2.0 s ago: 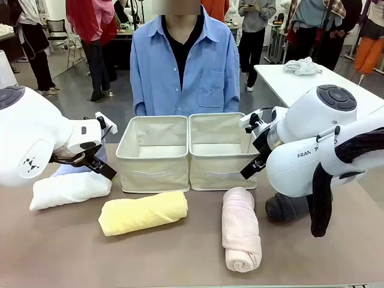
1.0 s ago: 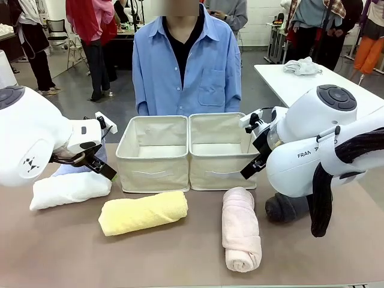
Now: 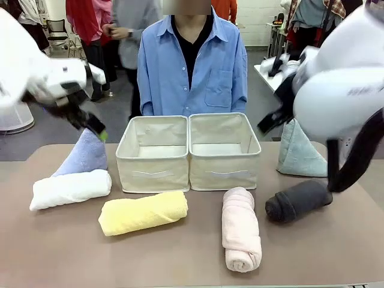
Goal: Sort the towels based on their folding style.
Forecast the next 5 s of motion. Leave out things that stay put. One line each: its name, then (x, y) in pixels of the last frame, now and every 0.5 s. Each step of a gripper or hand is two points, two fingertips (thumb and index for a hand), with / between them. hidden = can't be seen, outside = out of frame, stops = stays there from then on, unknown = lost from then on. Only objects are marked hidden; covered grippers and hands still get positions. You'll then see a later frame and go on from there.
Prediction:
pink rolled towel: (241, 230) (241, 230) (241, 230) (241, 230) (241, 230) (241, 230) (241, 230) (241, 230) (241, 230) (241, 230) (234, 210)
hand on the right: outside outside outside outside outside outside outside outside outside (229, 217)/(265, 236) (221, 200)/(249, 221)
robot's left gripper: (104, 139)/(82, 129) (80, 79)/(56, 70) (77, 76)/(53, 66) (73, 80)/(53, 74) (27, 76)/(34, 77) outside outside outside outside outside outside
robot's right gripper: (283, 122)/(259, 135) (316, 73)/(286, 88) (318, 74)/(288, 89) (314, 86)/(292, 97) (350, 87)/(353, 87) outside outside stops

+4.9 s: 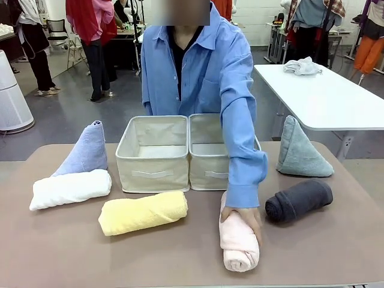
pink rolled towel: (239, 230) (214, 128) (220, 124) (220, 132) (218, 141) stops
blue triangular folded towel: (85, 155) (85, 155) (85, 155) (85, 155) (85, 155) (85, 155) (85, 155) (83, 155) (73, 154) (42, 122) hidden
hand on the right: (221, 221)/(259, 241) (221, 114)/(212, 142) (215, 117)/(209, 130) (215, 126)/(211, 139) (212, 138)/(208, 151) (206, 104)/(205, 111) outside outside outside outside outside
robot's left gripper: outside (37, 111)/(35, 101) (70, 140)/(67, 127) (70, 140)/(67, 127) (90, 137)/(87, 123) (103, 142)/(101, 129) (100, 141)/(99, 132) (95, 140)/(95, 137) (87, 135)/(87, 133) (58, 100)/(59, 97) (58, 97)/(59, 94)

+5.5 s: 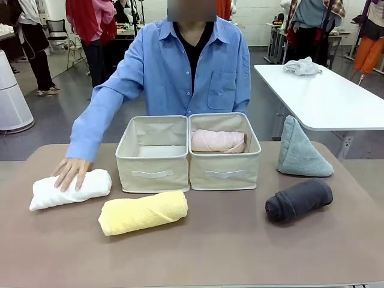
white rolled towel: (71, 189) (69, 177) (143, 107) (211, 124) (223, 146) (223, 150) stops
yellow rolled towel: (143, 213) (143, 213) (143, 213) (143, 213) (143, 213) (143, 213) (143, 213) (143, 213) (143, 213) (143, 213) (148, 192)
blue triangular folded towel: hidden hidden hidden (3, 139) (36, 130) (45, 128) (55, 128) (66, 128) (67, 131) (26, 145) (3, 150)
hand on the left: (89, 171)/(77, 190) (77, 160)/(66, 179) (138, 95)/(138, 105) (209, 115)/(213, 128) (228, 138)/(232, 151) (221, 107)/(230, 115) (208, 96)/(217, 102) (194, 92)/(203, 98) (179, 102)/(187, 109) (165, 167)/(165, 182) (157, 182)/(156, 202)
robot's left gripper: outside outside outside outside (40, 101)/(42, 99) (56, 101)/(58, 99) (56, 102)/(58, 100) (61, 105)/(63, 102) (92, 105)/(94, 102) (40, 114)/(44, 112) outside

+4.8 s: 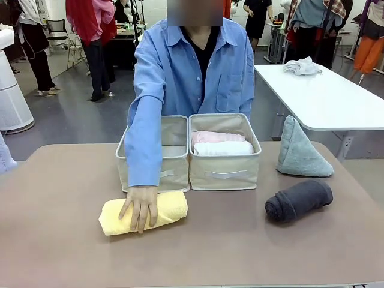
yellow rolled towel: (143, 213) (155, 160) (195, 151) (227, 147) (226, 155) (225, 158) (224, 161) stops
blue triangular folded towel: (2, 154) (5, 145) (40, 127) (86, 110) (126, 105) (132, 105) (141, 113) (152, 125) (157, 141) (160, 152) (161, 156)
hand on the left: (156, 205)/(152, 226) (160, 148)/(162, 167) (196, 143)/(200, 159) (226, 141)/(231, 154) (226, 149)/(230, 161) (227, 152)/(231, 164) (228, 154)/(231, 166) (229, 155)/(232, 167) (238, 124)/(238, 143) outside outside
robot's left gripper: outside outside (10, 116)/(14, 113) (105, 87)/(107, 84) (143, 83)/(145, 81) (143, 85)/(145, 82) (159, 95)/(161, 93) (166, 108)/(169, 106) (170, 125)/(173, 123) (172, 141)/(174, 139) (166, 148)/(180, 136)

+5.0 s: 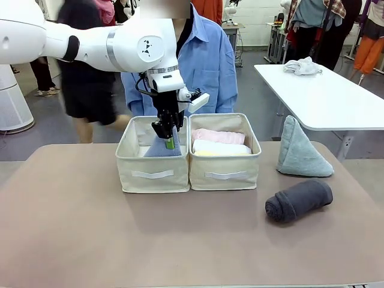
dark grey rolled towel: (299, 200) (299, 200) (299, 200) (299, 200) (299, 200) (299, 200) (299, 200) (298, 200) (298, 199) (298, 193) (300, 161)
hand on the right: outside outside outside outside outside (207, 64)/(211, 68) (249, 114)/(260, 120) (280, 160)/(297, 169) (281, 178)/(297, 195) (282, 181)/(300, 202) (295, 144)/(312, 161)
robot's left gripper: (166, 148)/(180, 136) (168, 147)/(179, 136) (165, 140)/(179, 126) (104, 119)/(121, 103) (84, 131)/(101, 114) (87, 127)/(103, 109) outside/(14, 65) outside outside stops

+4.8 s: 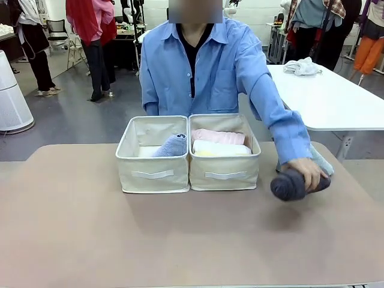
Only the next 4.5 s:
dark grey rolled towel: (299, 184) (300, 126) (261, 84) (238, 80) (227, 102) (220, 119) (219, 128) (219, 130) stops
hand on the right: (284, 169)/(306, 189) (312, 107)/(320, 120) (266, 69)/(272, 75) (244, 67)/(243, 70) (225, 94)/(225, 100) (208, 119)/(215, 125) (207, 134)/(216, 136) outside outside outside
robot's right gripper: outside outside outside outside/(381, 103) outside/(382, 131) outside/(383, 124) (325, 100)/(327, 118) (315, 101)/(317, 118) (308, 102)/(310, 118) (301, 110)/(303, 122)

